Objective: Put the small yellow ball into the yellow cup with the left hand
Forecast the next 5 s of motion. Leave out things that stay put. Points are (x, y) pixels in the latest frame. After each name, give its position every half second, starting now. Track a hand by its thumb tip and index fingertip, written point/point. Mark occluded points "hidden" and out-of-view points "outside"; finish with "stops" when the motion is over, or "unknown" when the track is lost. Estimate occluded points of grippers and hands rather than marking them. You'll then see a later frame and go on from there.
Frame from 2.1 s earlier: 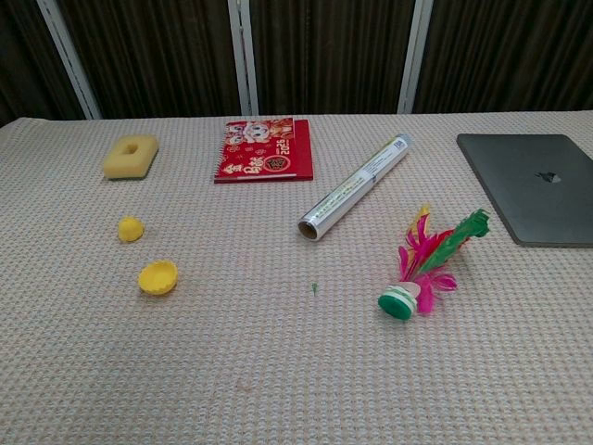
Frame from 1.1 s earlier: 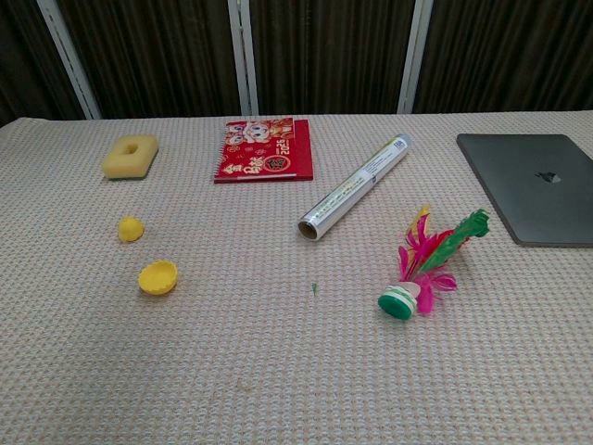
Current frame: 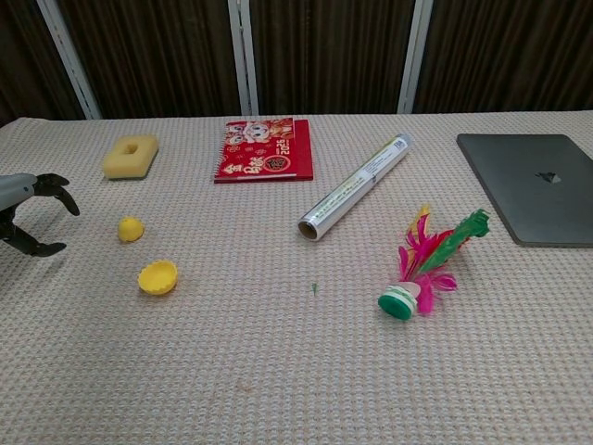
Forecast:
small yellow ball: (131, 229) (131, 229) (131, 229) (131, 228) (133, 227) (140, 225) (137, 225) (136, 209) (154, 184) (184, 189) (159, 197)
left hand: (65, 246)/(78, 214) (105, 226)/(113, 201) (118, 231)/(125, 211) (117, 233)/(122, 217) (125, 235)/(130, 216) (136, 233)/(143, 214) (134, 231)/(139, 213) (132, 215)/(137, 197) (150, 191)/(155, 172) (179, 196)/(185, 176) (153, 205)/(160, 183)

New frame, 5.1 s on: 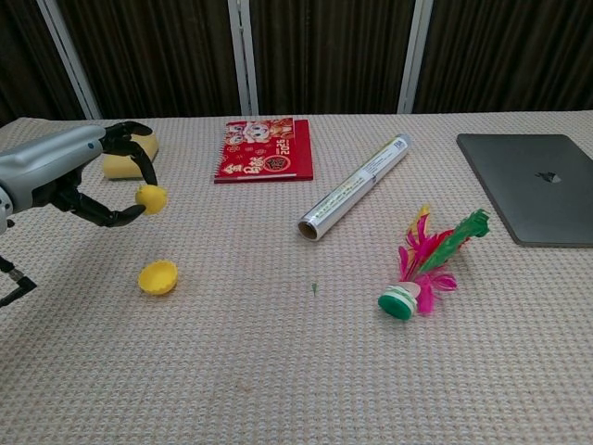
small yellow ball: (151, 198) (130, 214) (116, 216) (88, 218) (119, 238) (141, 252) (134, 259) (123, 266) (115, 267) (124, 264) (139, 261)
left hand: (145, 207)/(153, 184) (122, 223)/(132, 200) (109, 225)/(119, 202) (83, 227)/(89, 204) (112, 247)/(120, 224) (135, 261)/(142, 238) (129, 269)/(136, 245) (118, 275)/(123, 253) (111, 275)/(116, 254) (120, 272)/(124, 250) (135, 269)/(139, 247)

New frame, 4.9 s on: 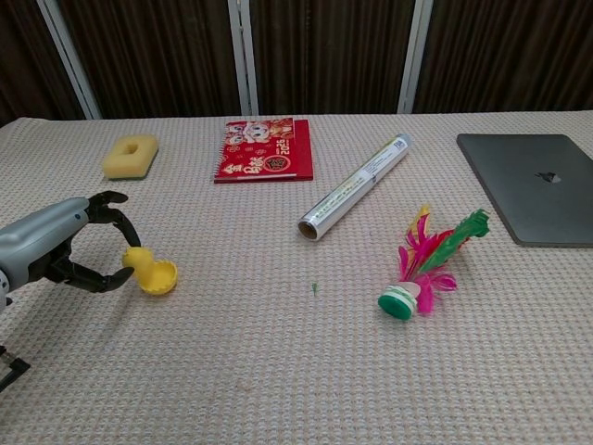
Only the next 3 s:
small yellow ball: (138, 261) (143, 263) (147, 265) (145, 265) (155, 273) stops
left hand: (133, 269)/(138, 247) (139, 271)/(143, 249) (144, 273)/(148, 251) (141, 273)/(145, 251) (145, 273)/(148, 243) (112, 238)/(122, 182) (63, 181)/(80, 105)

